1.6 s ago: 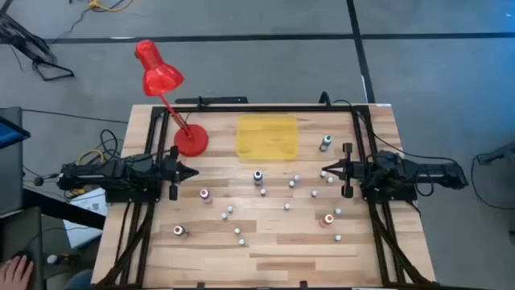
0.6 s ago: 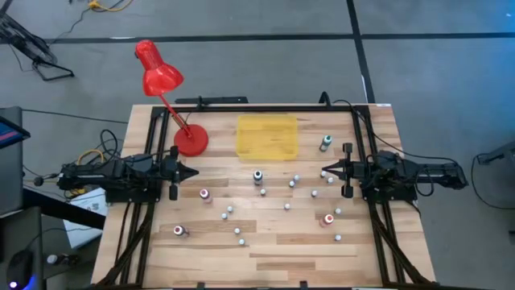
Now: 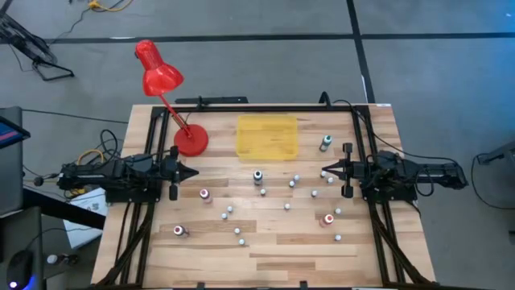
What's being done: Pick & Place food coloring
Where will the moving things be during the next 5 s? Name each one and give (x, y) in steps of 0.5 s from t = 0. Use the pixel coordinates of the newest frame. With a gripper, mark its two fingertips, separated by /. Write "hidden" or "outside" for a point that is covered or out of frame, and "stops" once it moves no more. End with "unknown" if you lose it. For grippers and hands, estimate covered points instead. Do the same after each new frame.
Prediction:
robot's left gripper: (199, 173)/(199, 173) (199, 173)/(199, 173) (199, 173)/(199, 173) (200, 172)/(200, 172) (199, 164)/(199, 164) (198, 160)/(198, 160) (197, 157)/(197, 157) (191, 142)/(191, 142) (190, 141)/(190, 141) (190, 142)/(190, 142) (188, 138)/(188, 138)
robot's right gripper: (321, 169)/(321, 169) (321, 169)/(321, 169) (321, 169)/(321, 169) (321, 169)/(321, 169) (321, 169)/(321, 169) (322, 169)/(322, 169) (328, 161)/(328, 161) (338, 130)/(338, 130) (341, 127)/(341, 127) (346, 118)/(351, 115) (336, 119)/(346, 114)

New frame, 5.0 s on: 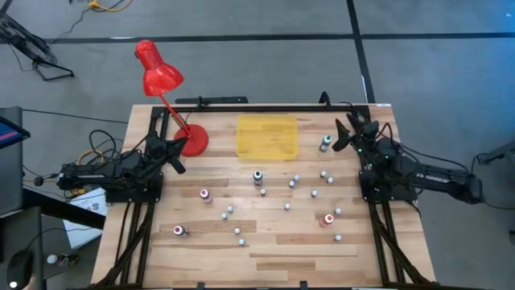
green food coloring bottle: (326, 143) hidden hidden hidden hidden hidden hidden hidden hidden (315, 130) (291, 127)
robot's right gripper: (336, 119)/(346, 114) (334, 125)/(343, 123) (325, 135)/(335, 131) (321, 143)/(331, 138) (320, 144)/(328, 140) (319, 138)/(324, 136) (319, 141)/(327, 136) (323, 139)/(328, 136) (324, 139)/(328, 136) (312, 130)/(316, 127) (288, 128)/(291, 123)

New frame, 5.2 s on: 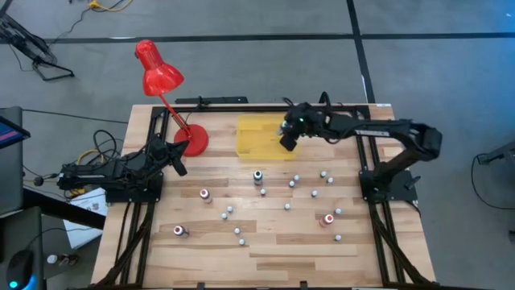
robot's left gripper: (189, 141)/(189, 141) (190, 142)/(190, 142) (190, 142)/(190, 142) (190, 142)/(190, 142) (190, 142)/(190, 142) (193, 147)/(193, 147) (194, 150)/(194, 150) (197, 155)/(197, 155) stops
robot's right gripper: (283, 127)/(286, 122) (284, 124)/(287, 120) (285, 123)/(291, 116) (282, 117)/(288, 108) (273, 134)/(277, 124) (263, 165)/(265, 154) (251, 179)/(254, 166) (251, 175)/(256, 164) (254, 182)/(259, 171) (257, 180)/(260, 171) (254, 177)/(256, 173)

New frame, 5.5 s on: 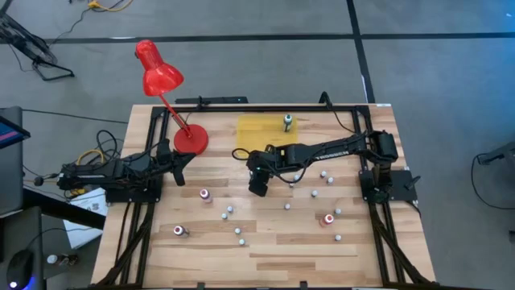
robot's right gripper: (254, 174)/(255, 170) (257, 157)/(258, 152) (271, 138)/(273, 133) (283, 134)/(286, 130) (286, 133)/(289, 130) (289, 134)/(293, 131) (288, 133)/(292, 130) (285, 135)/(289, 132) (286, 136)/(292, 131) (295, 138)/(303, 129) (319, 176)/(322, 165)

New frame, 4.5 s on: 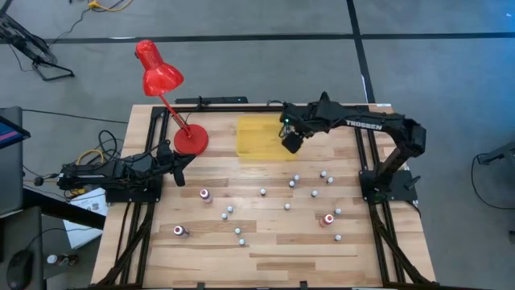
robot's left gripper: (196, 156)/(196, 156) (197, 159)/(197, 159) (198, 158)/(198, 158) (199, 166)/(199, 166) (199, 166)/(199, 166) (199, 166)/(199, 166) (199, 166)/(199, 166) (199, 166)/(199, 166) (199, 166)/(199, 166) (198, 162)/(198, 162) (196, 156)/(196, 156)
robot's right gripper: (295, 138)/(303, 129) (319, 176)/(322, 165) (309, 185)/(312, 176) (272, 190)/(276, 181) (260, 196)/(262, 184) (260, 195)/(262, 185) (261, 195)/(263, 190) (262, 194)/(262, 193) (258, 196)/(258, 194) (247, 167)/(248, 165) (251, 132)/(252, 131)

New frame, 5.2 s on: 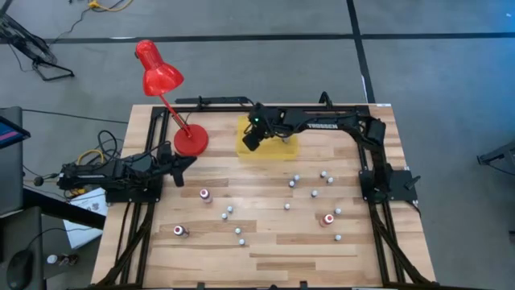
robot's right gripper: (253, 132)/(254, 131) (250, 130)/(252, 129) (252, 125)/(254, 124) (250, 125)/(251, 124) (250, 127)/(251, 125) (253, 124)/(254, 122) (264, 122)/(265, 121) (263, 129)/(263, 127) (263, 129)/(264, 126) (265, 127)/(267, 121) (266, 114)/(269, 107)

